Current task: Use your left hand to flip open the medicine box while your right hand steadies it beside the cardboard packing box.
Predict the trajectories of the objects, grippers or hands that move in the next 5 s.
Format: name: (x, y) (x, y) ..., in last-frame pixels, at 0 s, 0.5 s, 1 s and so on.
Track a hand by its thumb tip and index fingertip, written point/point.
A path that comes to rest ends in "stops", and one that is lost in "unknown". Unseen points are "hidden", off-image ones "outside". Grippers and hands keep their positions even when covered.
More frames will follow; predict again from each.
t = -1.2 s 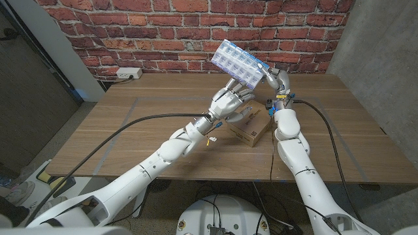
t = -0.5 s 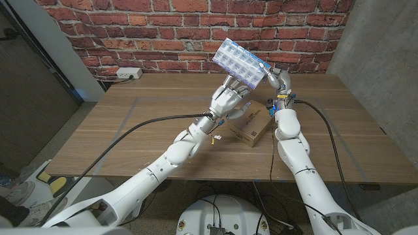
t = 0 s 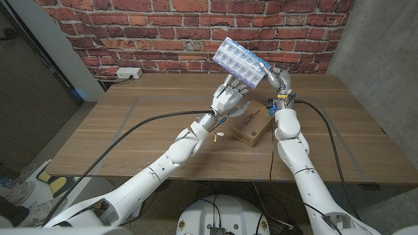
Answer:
translucent blue and purple medicine box: (242, 63) (243, 62) (242, 62) (242, 63) (243, 66) (244, 68) (243, 70) stops
left robot hand: (250, 102)/(248, 91) (250, 102)/(251, 88) (250, 103)/(253, 86) (250, 104)/(255, 86) (250, 103)/(256, 81) (249, 101)/(257, 76) (249, 101)/(257, 77) (250, 102)/(257, 79) (251, 102)/(259, 80) (252, 102)/(258, 83) (250, 102)/(250, 88)

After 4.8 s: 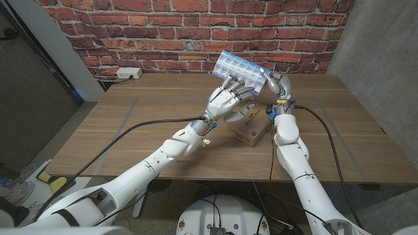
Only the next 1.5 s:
left robot hand: (253, 104)/(253, 89) (247, 99)/(244, 87) (229, 83)/(227, 69) (211, 73)/(206, 60)

